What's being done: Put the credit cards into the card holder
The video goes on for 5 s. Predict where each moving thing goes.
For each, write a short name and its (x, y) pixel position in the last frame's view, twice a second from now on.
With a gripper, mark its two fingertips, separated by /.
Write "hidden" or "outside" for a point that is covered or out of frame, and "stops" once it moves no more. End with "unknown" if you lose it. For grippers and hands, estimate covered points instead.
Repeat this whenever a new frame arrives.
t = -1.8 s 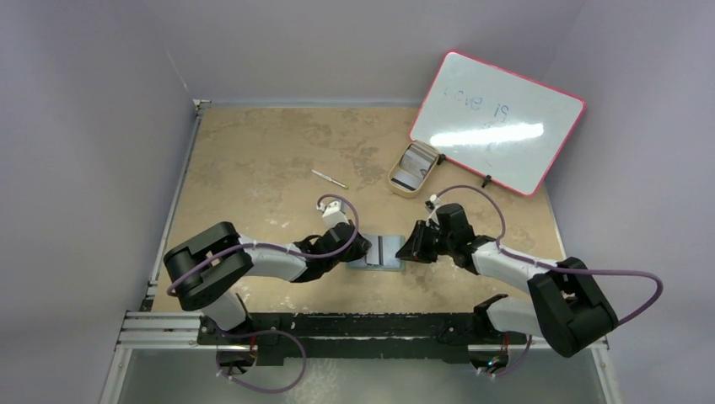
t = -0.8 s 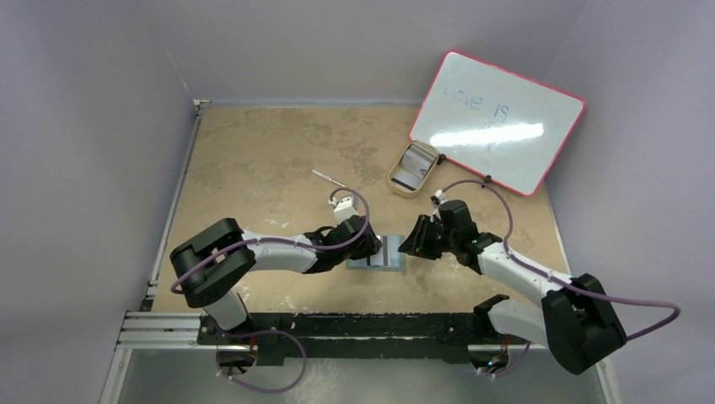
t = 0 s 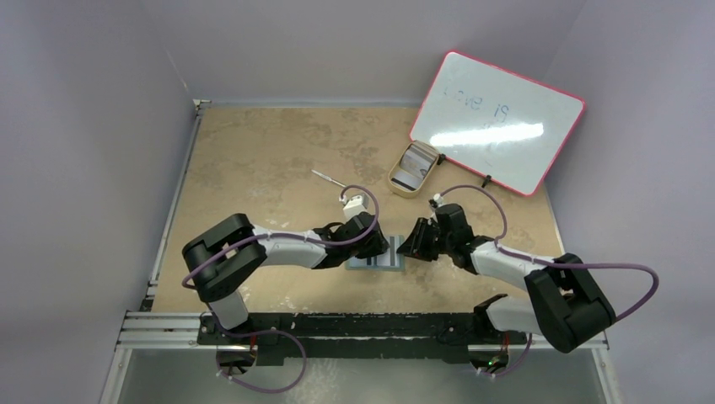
robot's left gripper: (378, 247)/(388, 245) (380, 246)/(390, 244) (359, 245)/(377, 242) (346, 246)/(364, 243) (347, 246)/(366, 244) (352, 244)/(370, 241) (351, 244)/(369, 242) (349, 244)/(368, 242) (353, 245)/(370, 243) (360, 245)/(377, 242) (363, 243)/(380, 240)

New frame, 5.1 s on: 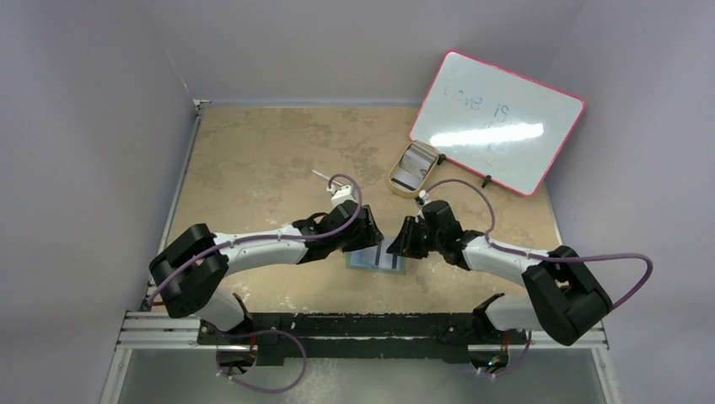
silver patterned credit card: (416, 165) (416, 165) (416, 165) (416, 165) (416, 165) (416, 165) (416, 165) (416, 165) (414, 164) (417, 161) (379, 179)
robot's left gripper: (365, 241)/(382, 237) (376, 240)/(391, 235) (382, 244)/(398, 240) (343, 230)/(361, 226) (330, 244)/(348, 241) (331, 247)/(347, 245) (334, 246)/(344, 245) (334, 244)/(345, 243) (333, 243)/(344, 241) (328, 235)/(347, 231) (333, 212)/(352, 206)
robot's right gripper: (388, 250)/(392, 251) (395, 244)/(402, 246) (414, 227)/(422, 229) (408, 189)/(422, 189) (414, 162)/(431, 157) (418, 164)/(432, 157) (422, 165)/(432, 160) (425, 162)/(430, 160) (427, 159)/(427, 159) (419, 154)/(419, 154) (388, 183)/(388, 183)

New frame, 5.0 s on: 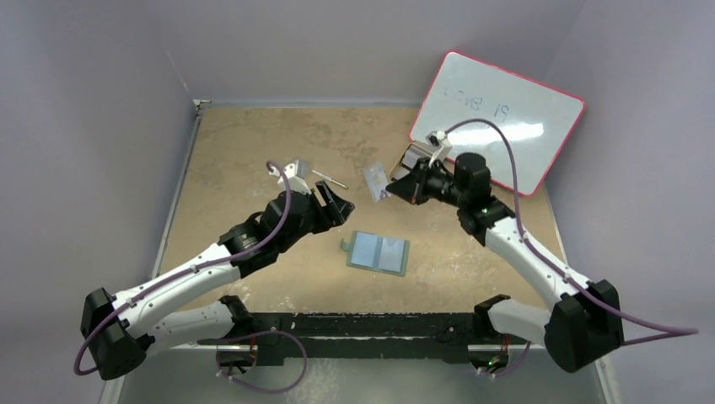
silver patterned credit card: (377, 181) (364, 201) (364, 200) (360, 221) (358, 246) (370, 251) (369, 251) (369, 250) stops
robot's left gripper: (333, 211)/(352, 205) (348, 202)/(362, 196) (361, 194)/(362, 193) (355, 213)/(356, 212) (356, 241)/(357, 241) (368, 247)/(369, 246) (367, 248)/(368, 248) (366, 243)/(367, 243) (368, 245)/(369, 245) stops
robot's right gripper: (387, 186)/(387, 186) (376, 207)/(376, 207) (377, 204)/(377, 204) (384, 212)/(391, 215) (394, 236)/(405, 240) (398, 244)/(407, 247) stops

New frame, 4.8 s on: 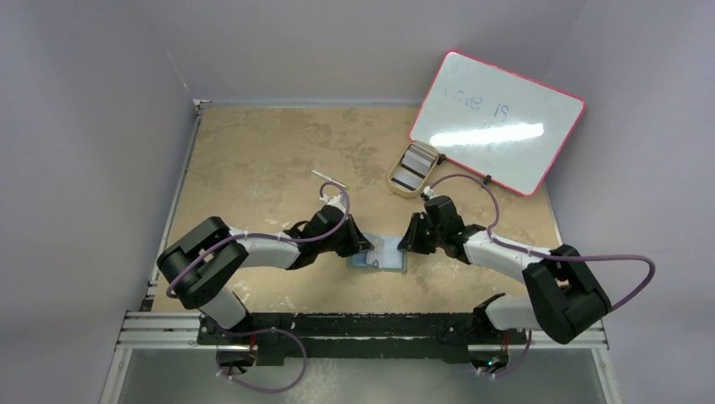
robot's left gripper: (371, 247)/(373, 246) (371, 244)/(372, 243) (371, 245)/(372, 244) (372, 245)/(373, 245) (372, 247)/(377, 246) (360, 246)/(371, 243) (362, 246)/(374, 244) (370, 250)/(382, 248) (372, 248)/(385, 247) (342, 239)/(358, 235) (316, 245)/(335, 242)

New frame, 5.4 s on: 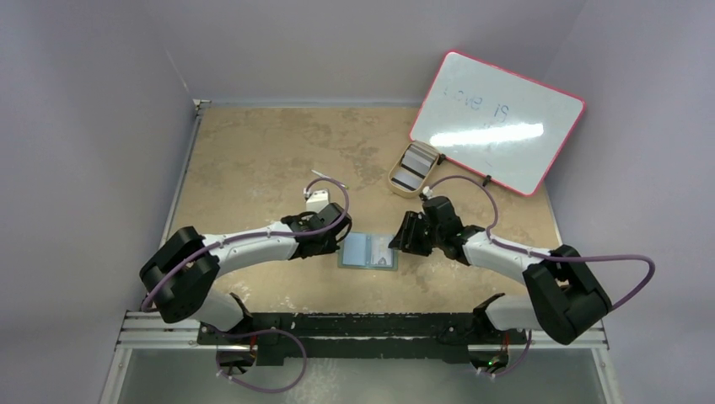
green card holder with blue sleeves: (369, 251) (369, 250) (377, 250) (385, 251) (386, 252) (387, 252) (386, 252) (382, 253) (378, 252) (386, 252) (394, 252)
silver patterned credit card: (382, 251) (380, 251) (388, 252) (397, 252) (400, 252) (401, 251) (400, 251) (393, 253) hidden hidden hidden
robot's left gripper: (327, 245)/(330, 244) (336, 250)/(338, 250) (345, 248)/(346, 247) (348, 248)/(350, 247) (346, 249)/(347, 249) (345, 250)/(347, 249) (346, 249)/(347, 249) (354, 255)/(355, 254) stops
robot's right gripper: (390, 245)/(401, 248) (382, 242)/(395, 247) (376, 231)/(387, 236) (380, 232)/(393, 237) (394, 246)/(410, 252) (396, 245)/(413, 250) (398, 246)/(416, 251) (389, 245)/(404, 251) (382, 237)/(395, 243) (372, 234)/(381, 240) (380, 220)/(395, 224)

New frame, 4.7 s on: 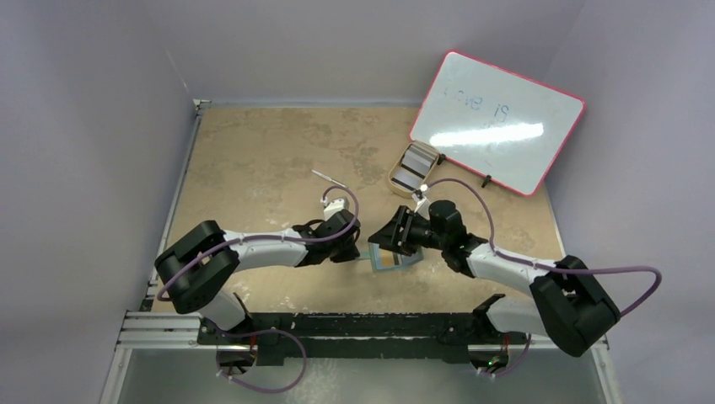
green card holder with blue sleeves: (394, 253) (393, 251) (392, 251) (383, 252) stops
robot's left gripper: (356, 253)/(358, 253) (354, 253)/(355, 253) (354, 253)/(355, 253) (356, 252)/(358, 252) (358, 252)/(361, 252) (364, 250)/(370, 249) (367, 247)/(373, 246) (364, 244)/(369, 243) (362, 242)/(366, 241) (359, 245)/(362, 245) (357, 248)/(360, 247)
robot's right gripper: (369, 238)/(379, 244) (406, 216)/(421, 220) (420, 240)/(423, 241) (389, 241)/(393, 242) (381, 248)/(385, 249) (378, 248)/(382, 249) (378, 246)/(382, 246) (373, 246)/(377, 246) (367, 250)/(371, 251) (363, 249)/(367, 249) (360, 254)/(364, 254)

